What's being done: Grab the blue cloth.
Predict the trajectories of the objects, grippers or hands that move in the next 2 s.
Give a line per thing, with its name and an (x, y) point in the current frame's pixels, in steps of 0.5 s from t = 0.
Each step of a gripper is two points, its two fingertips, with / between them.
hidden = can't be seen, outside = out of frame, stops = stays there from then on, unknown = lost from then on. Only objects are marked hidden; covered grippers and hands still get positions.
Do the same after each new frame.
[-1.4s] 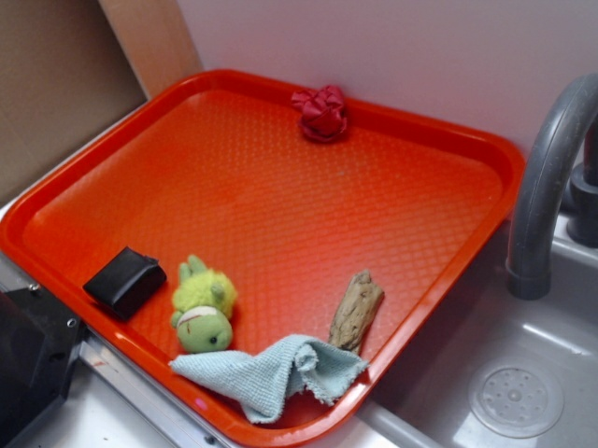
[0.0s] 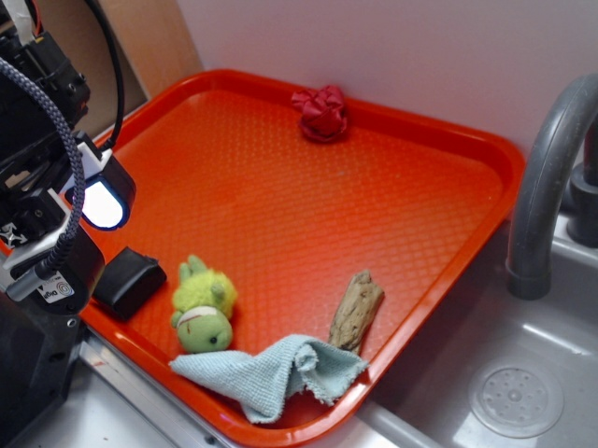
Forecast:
light blue cloth: (272, 375) (272, 375) (259, 361) (227, 324) (194, 287)
green plush toy: (203, 309) (203, 309) (199, 310) (189, 312) (179, 315)
black robot gripper: (114, 222)/(75, 304) (210, 301)/(185, 392) (259, 336)/(242, 422) (236, 304)/(222, 365) (213, 271)/(202, 308)

